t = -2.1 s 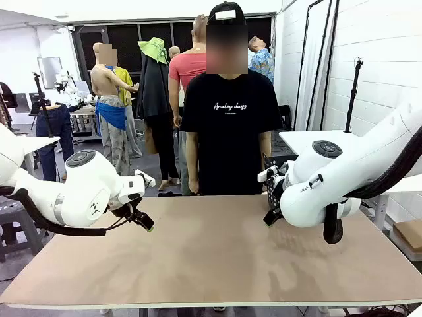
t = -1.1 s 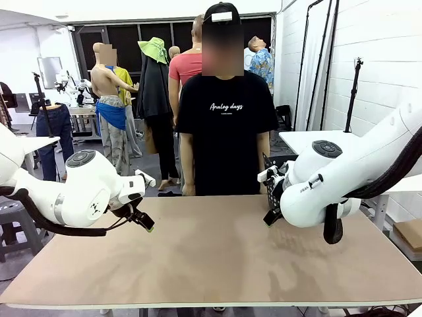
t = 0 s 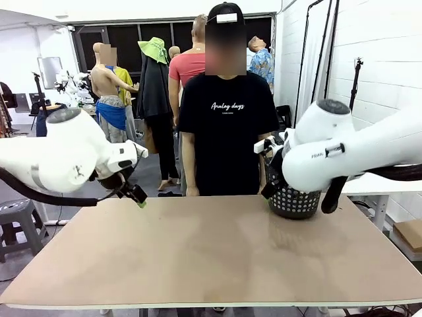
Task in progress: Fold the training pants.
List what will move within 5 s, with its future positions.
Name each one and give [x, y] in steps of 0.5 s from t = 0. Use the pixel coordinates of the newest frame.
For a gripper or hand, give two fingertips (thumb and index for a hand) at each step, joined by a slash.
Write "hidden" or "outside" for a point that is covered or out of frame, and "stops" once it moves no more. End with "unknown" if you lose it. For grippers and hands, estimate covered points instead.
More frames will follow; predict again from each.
gray training pants: [295, 187] [295, 185] [295, 185] [295, 185] [295, 185] [295, 186] [295, 190] [295, 190] [296, 174] [289, 125] [250, 100]
hand on the left: [198, 201]/[194, 207] [201, 201]/[196, 207] [206, 199]/[202, 205] [233, 169]/[229, 175] [282, 138]/[284, 142] [303, 170]/[309, 177] [305, 178]/[304, 187] [304, 178]/[302, 187] [294, 143]/[294, 150] [280, 62]/[283, 73] outside
hand on the right: [259, 195]/[262, 201] [260, 196]/[264, 202] [261, 196]/[265, 202] [262, 194]/[266, 200] [265, 192]/[269, 198] [265, 191]/[268, 197] [265, 191]/[268, 197] [262, 190]/[266, 197] [262, 190]/[266, 196] [263, 189]/[265, 195] [259, 184]/[261, 192]
robot's left gripper: [144, 206]/[124, 197] [138, 182]/[117, 173] [137, 172]/[116, 164] stops
robot's right gripper: [284, 188]/[265, 201] [287, 162]/[267, 174] [292, 153]/[271, 165] stops

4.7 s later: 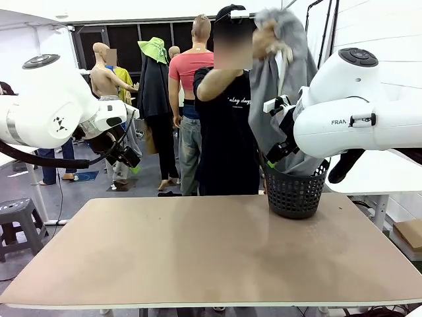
gray training pants: [287, 106] [225, 96] [180, 96] [204, 132] [214, 147] [216, 158] [220, 154] [222, 155] [222, 165] [228, 174] [228, 180]
hand on the left: [274, 30]/[278, 43] outside outside [198, 82]/[208, 93] [204, 91]/[210, 100] [214, 104]/[222, 114] [209, 108]/[213, 116] [203, 109]/[205, 116] [198, 113]/[199, 120] [202, 124]/[203, 132] [201, 135]/[202, 143]
hand on the right: [263, 189]/[265, 195] [256, 180]/[259, 189] [247, 166]/[248, 177] [226, 126]/[217, 138] [226, 110]/[219, 120] [233, 84]/[227, 89] [245, 109]/[240, 115] [254, 122]/[249, 129] [256, 122]/[251, 129] [258, 127]/[254, 133] [257, 136]/[253, 142]

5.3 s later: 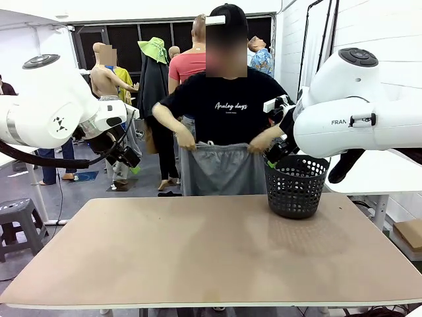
gray training pants: [224, 184] [208, 119] [206, 132] [206, 147] [208, 152] [213, 150] [217, 145] [209, 125] [207, 111] [210, 116] [211, 124]
hand on the left: [194, 143]/[195, 150] [156, 28]/[159, 41] [159, 26]/[162, 35] [171, 42]/[172, 40] [198, 51]/[205, 48] [201, 53]/[203, 49] [202, 49]/[207, 43] [202, 11]/[201, 16] outside [204, 11]/[200, 22] [203, 22]/[198, 34]
hand on the right: [252, 144]/[248, 150] [250, 21]/[245, 30] [249, 19]/[242, 28] [234, 40]/[224, 50] [224, 44]/[214, 52] [229, 42]/[216, 49] [233, 36]/[221, 42] [240, 12]/[232, 17] [233, 1]/[225, 5] [231, 12]/[223, 19] [234, 33]/[227, 42]

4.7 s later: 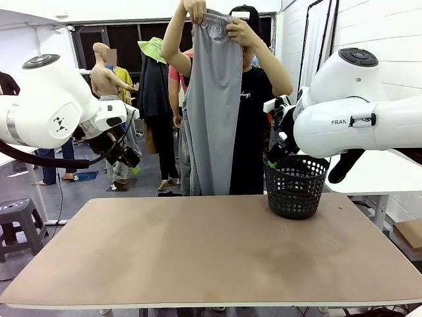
gray training pants: [211, 120] [211, 127] [211, 135] [214, 142] [217, 148] [212, 149] [207, 142] [204, 135] [203, 139] [205, 144] [209, 147]
hand on the left: [204, 11]/[200, 22] [202, 30]/[197, 41] [200, 46]/[194, 58] [197, 59]/[194, 71] [196, 73]/[195, 85] [207, 75]/[206, 87] [204, 62]/[201, 74] [203, 54]/[200, 65] [206, 60]/[203, 72] [214, 76]/[211, 88] [222, 87]/[217, 101]
hand on the right: [234, 19]/[226, 27] [234, 43]/[227, 52] [235, 63]/[230, 73] [239, 69]/[233, 79] [235, 74]/[226, 81] [226, 88]/[215, 95] [240, 133]/[229, 145] [242, 168]/[236, 179] [240, 171]/[237, 182] [250, 179]/[253, 188] [262, 183]/[266, 190]

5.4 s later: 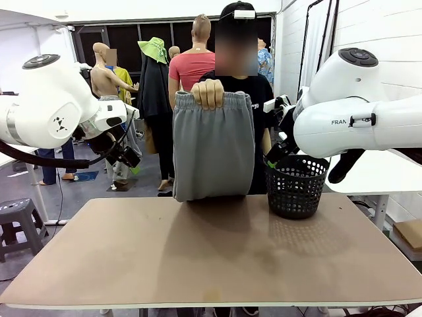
hand on the left: [224, 93]/[219, 108] [226, 96]/[218, 110] [236, 101]/[219, 116] [241, 104]/[219, 119] [241, 105]/[220, 120] [238, 108]/[221, 122] [235, 110]/[222, 123] [234, 112]/[223, 125] stops
robot's left gripper: [137, 171]/[116, 163] [137, 171]/[116, 163] [137, 171]/[116, 163] [130, 176]/[115, 161] [117, 183]/[115, 163] [119, 180]/[115, 160] [120, 176]/[124, 154] [142, 177]/[148, 156] [146, 176]/[151, 155] [157, 173]/[161, 152] [169, 172]/[174, 151]
robot's right gripper: [293, 153]/[271, 165] [293, 153]/[271, 165] [293, 153]/[271, 165] [294, 151]/[279, 168] [290, 152]/[285, 173] [290, 151]/[285, 172] [285, 148]/[284, 169] [269, 149]/[268, 170] [269, 148]/[267, 169] [264, 148]/[260, 167] [259, 152]/[255, 170]

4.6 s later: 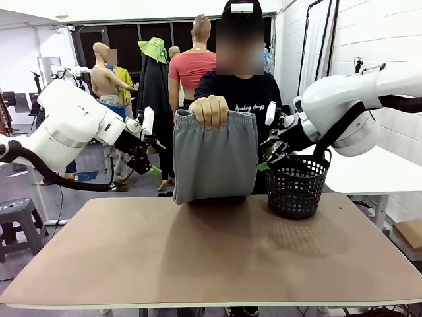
hand on the left: [235, 113]/[224, 126] [237, 112]/[226, 125] [239, 110]/[228, 123] [240, 109]/[228, 122] [240, 108]/[228, 122] [249, 104]/[228, 121] [251, 101]/[229, 120] [249, 100]/[228, 120] [248, 99]/[227, 119] stops
robot's left gripper: [160, 173]/[164, 151] [171, 171]/[175, 150] [177, 170]/[182, 149] [186, 164]/[188, 145] [191, 160]/[193, 141] [192, 152]/[194, 133] [194, 149]/[194, 132] [201, 152]/[202, 136] [202, 152]/[206, 137] [206, 148]/[208, 137] [209, 146]/[209, 142]
robot's right gripper: [262, 149]/[259, 168] [257, 151]/[254, 170] [253, 151]/[250, 171] [251, 148]/[248, 168] [247, 142]/[245, 162] [243, 136]/[244, 155] [240, 131]/[240, 149] [235, 134]/[237, 152] [232, 131]/[235, 148] [229, 131]/[231, 143] [229, 136]/[229, 139]

